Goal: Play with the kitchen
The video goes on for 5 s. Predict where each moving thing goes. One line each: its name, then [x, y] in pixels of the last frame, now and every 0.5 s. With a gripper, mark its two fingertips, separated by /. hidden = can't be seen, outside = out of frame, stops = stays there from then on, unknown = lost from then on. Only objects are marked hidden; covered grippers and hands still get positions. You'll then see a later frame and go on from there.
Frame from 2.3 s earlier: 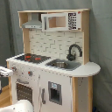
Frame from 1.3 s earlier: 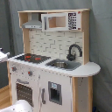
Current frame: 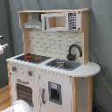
gripper: [3, 37]/[7, 43] [3, 33]/[7, 41] [3, 30]/[6, 39] [2, 26]/[5, 36] [2, 24]/[5, 35] [4, 22]/[8, 34] [9, 21]/[13, 34] [19, 22]/[22, 35] [28, 22]/[31, 35] [33, 20]/[36, 33] [40, 21]/[42, 34]

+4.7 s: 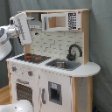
white microwave door: [61, 22] [61, 22] [61, 22] [61, 22] [61, 22] [61, 22] [61, 22] [62, 21] [63, 21] [63, 21] [64, 21]
gripper: [35, 20]/[38, 33] [41, 21]/[43, 34] [43, 27]/[43, 27] [47, 28]/[47, 28] [52, 27]/[52, 27] [52, 26]/[52, 26] [52, 25]/[52, 25] [52, 24]/[52, 24] [53, 23]/[53, 23] [51, 22]/[51, 22] [49, 19]/[49, 19]

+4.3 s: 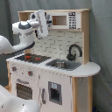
gripper: [52, 22]/[52, 22] [50, 20]/[50, 20] [47, 13]/[50, 23] [45, 12]/[47, 23] [39, 11]/[42, 22] [36, 14]/[38, 25] [35, 21]/[36, 32] [40, 27]/[39, 38] [44, 33]/[41, 44] [48, 39]/[43, 49] [53, 45]/[47, 53]

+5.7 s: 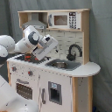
small steel pot: [60, 65] [60, 65] [60, 65] [60, 65] [60, 65] [60, 64] [59, 60] [58, 61] [57, 58] [56, 55] [53, 52]
gripper: [57, 53]/[49, 60] [58, 58]/[49, 63] [59, 62]/[50, 66] [61, 64]/[51, 67] [61, 65]/[52, 68] [58, 66]/[53, 68] [53, 63]/[53, 63] [52, 65]/[52, 65] [51, 64]/[51, 64] [50, 58]/[50, 58] [46, 53]/[46, 53]

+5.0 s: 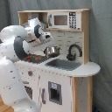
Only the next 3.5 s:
small steel pot: [53, 52] [47, 49] [41, 48] [38, 48] [37, 47] [35, 47] [31, 48] [27, 49]
gripper: [46, 53]/[46, 53] [41, 51]/[41, 51] [35, 50]/[35, 50] [33, 50]/[33, 50] [31, 49]/[31, 49] [27, 49]/[27, 49] [22, 52]/[22, 52] [21, 53]/[21, 53]

